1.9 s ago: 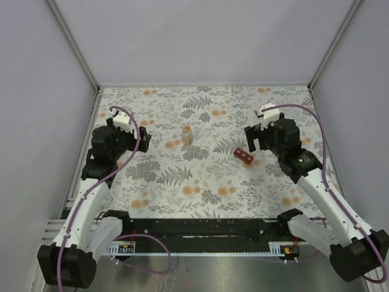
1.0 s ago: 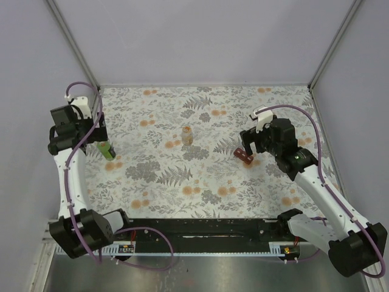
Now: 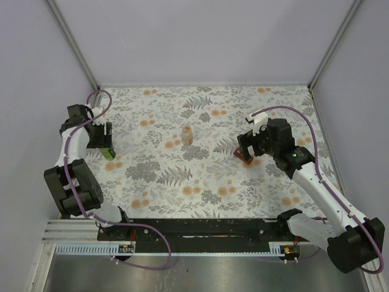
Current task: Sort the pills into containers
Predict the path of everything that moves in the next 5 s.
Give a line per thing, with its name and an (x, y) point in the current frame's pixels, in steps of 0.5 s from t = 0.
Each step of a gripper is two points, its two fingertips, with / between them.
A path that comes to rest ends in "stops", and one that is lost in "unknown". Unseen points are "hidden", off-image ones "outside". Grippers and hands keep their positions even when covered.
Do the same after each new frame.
green pill bottle: (107, 150) (136, 148) (165, 147) (165, 151) (165, 155) (169, 156) (178, 156) (189, 156) stops
robot's left gripper: (96, 147)/(112, 147) (115, 145)/(125, 146) (158, 140)/(166, 146) (159, 150)/(167, 157) (160, 149)/(167, 156) (162, 149)/(169, 156) (170, 149)/(177, 156) (183, 152)/(189, 160) (182, 148)/(193, 162) (177, 132)/(190, 148) (176, 127)/(190, 143)
robot's right gripper: (240, 148)/(257, 137) (240, 149)/(257, 138) (242, 147)/(260, 137) (243, 150)/(261, 139) (243, 153)/(259, 142) (241, 156)/(257, 144) (241, 159)/(256, 147) (242, 161)/(257, 149) (243, 165)/(256, 152) (242, 163)/(252, 152) (243, 161)/(247, 155)

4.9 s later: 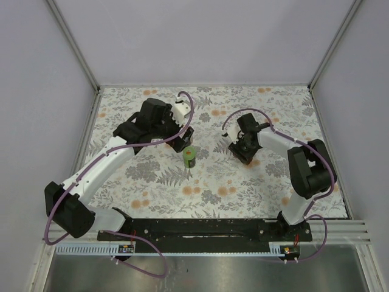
red pill organizer: hidden (239, 151) (232, 138) (230, 137) (229, 136) (229, 136) (227, 135) (225, 133) stops
robot's left gripper: (176, 128)/(190, 143) (184, 128)/(198, 141) (204, 115)/(217, 121) (214, 126)/(226, 130) (220, 129)/(227, 131) (224, 130)/(227, 131) (220, 130)/(223, 130) (215, 125)/(218, 124) (215, 126)/(217, 125) stops
robot's right gripper: (243, 162)/(248, 155) (240, 156)/(245, 151) (232, 144)/(237, 138) (229, 141)/(235, 134) (228, 140)/(233, 134) (228, 143)/(237, 133) (229, 143)/(240, 132) (227, 138)/(237, 127) (222, 135)/(232, 124) (220, 135)/(230, 125) (220, 136)/(228, 128)

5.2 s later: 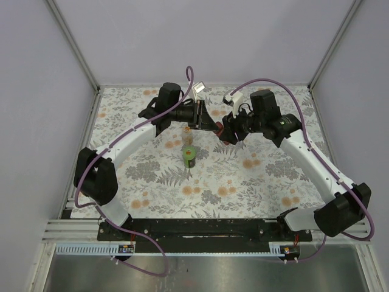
red pill organizer: (223, 133) (222, 136) (223, 138) (224, 140) (224, 140) (224, 141) (222, 141) (220, 132) (218, 123) stops
robot's left gripper: (218, 129)/(220, 129) (218, 131)/(220, 131) (219, 133)/(220, 133) (219, 134)/(220, 135) (219, 136)/(221, 138) (219, 137)/(221, 139) (217, 135)/(219, 137) (208, 122)/(211, 121) (210, 118)/(212, 117) (210, 120)/(212, 118) (211, 122)/(213, 120)
robot's right gripper: (219, 138)/(225, 131) (220, 140)/(225, 134) (219, 142)/(226, 134) (216, 144)/(219, 139) (216, 146)/(220, 142) (217, 147)/(224, 139) (223, 137)/(233, 128) (226, 136)/(239, 122) (222, 136)/(235, 120) (221, 135)/(232, 121) (220, 135)/(230, 123)

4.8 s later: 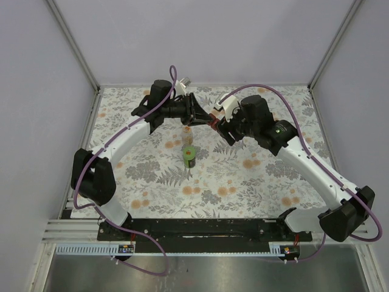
robot's right gripper: (221, 135)/(231, 122) (221, 135)/(229, 124) (220, 135)/(228, 125) (221, 135)/(228, 126) (224, 133)/(231, 124) (228, 130)/(236, 121) (232, 127)/(240, 119) (232, 127)/(240, 119) (233, 127)/(241, 119) (232, 128)/(242, 119) (233, 127)/(247, 115)

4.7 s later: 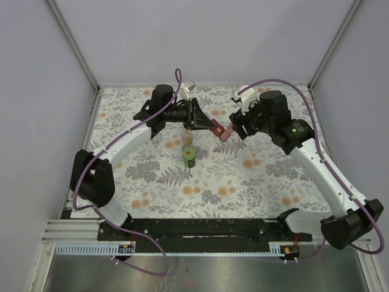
robot's left gripper: (213, 127)/(215, 126) (214, 127)/(216, 126) (216, 126)/(217, 124) (215, 129)/(216, 127) (215, 129)/(216, 127) (215, 129)/(216, 127) (215, 129)/(216, 127) (214, 130)/(218, 126) (202, 129)/(208, 123) (178, 118)/(187, 117) (169, 137)/(179, 142)
robot's right gripper: (233, 127)/(245, 117) (231, 129)/(245, 116) (230, 130)/(243, 117) (221, 133)/(231, 119) (217, 134)/(226, 121) (216, 137)/(223, 125) (217, 136)/(222, 127) (218, 136)/(224, 128) (224, 142)/(230, 134) (226, 159)/(231, 151) (224, 166)/(228, 158)

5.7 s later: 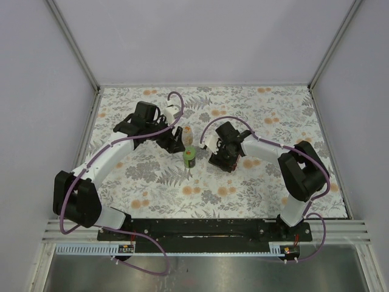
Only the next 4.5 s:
green pill bottle: (190, 157) (190, 157) (190, 157) (190, 157) (190, 157) (190, 157) (191, 153) (193, 147) (195, 141) (196, 138)
robot's left gripper: (176, 141)/(185, 149) (182, 144)/(193, 157) (178, 152)/(189, 166) (169, 148)/(181, 162) (149, 151)/(163, 162) (148, 149)/(162, 161) (156, 149)/(168, 161) (182, 135)/(192, 151) (195, 132)/(202, 151) (201, 136)/(205, 149)
robot's right gripper: (224, 170)/(229, 157) (221, 159)/(230, 146) (218, 155)/(230, 141) (201, 152)/(211, 139) (184, 156)/(194, 142) (186, 158)/(194, 147) (192, 155)/(198, 146) (193, 134)/(201, 123) (194, 138)/(201, 128) (194, 135)/(202, 126)

